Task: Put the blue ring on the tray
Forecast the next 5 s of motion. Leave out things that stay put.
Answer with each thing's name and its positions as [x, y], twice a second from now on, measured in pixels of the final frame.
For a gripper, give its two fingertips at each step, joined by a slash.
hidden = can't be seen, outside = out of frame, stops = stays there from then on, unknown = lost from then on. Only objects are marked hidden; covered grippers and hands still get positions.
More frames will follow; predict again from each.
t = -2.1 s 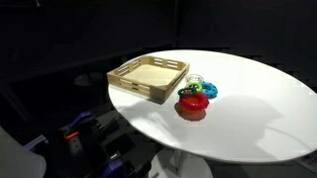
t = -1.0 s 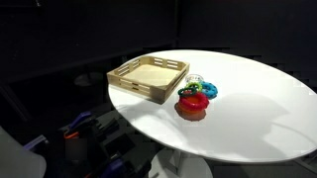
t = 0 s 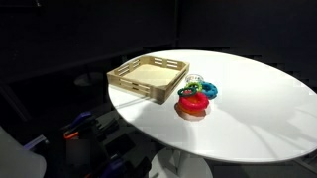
gripper: outside outside outside [252, 0]/[207, 3] [250, 22]/[211, 20] [250, 48]/[216, 41] [246, 69]/[216, 60] [241, 75]/[214, 66] [241, 76]/[213, 68] [239, 81]/[212, 74] [237, 87]/[212, 80]

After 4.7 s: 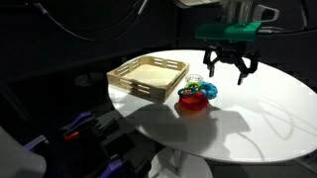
blue ring: [207, 90] [207, 90] [207, 90] [208, 91] [211, 92] [214, 92] stops
gripper: [238, 84]/[212, 77] [235, 89]/[210, 82] [233, 93]/[209, 86] [231, 97]/[209, 90] [227, 97]/[214, 93] [226, 96]/[219, 94] [226, 91]/[226, 91] [234, 92]/[220, 88] [238, 94]/[213, 87] [234, 99]/[213, 92] [227, 100]/[218, 97]

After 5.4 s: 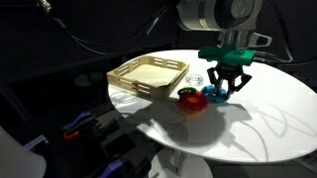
blue ring: [214, 94] [212, 80] [209, 66] [198, 59] [183, 62] [174, 67] [172, 75] stops
gripper: [227, 99]/[219, 96] [231, 89]/[222, 87] [224, 71]/[215, 69] [211, 64]/[203, 61] [194, 67]/[187, 65] [185, 71]/[178, 69] [180, 75]/[173, 73] [188, 75]/[170, 71] [197, 75]/[175, 71] [203, 69]/[178, 63] [206, 52]/[178, 47]

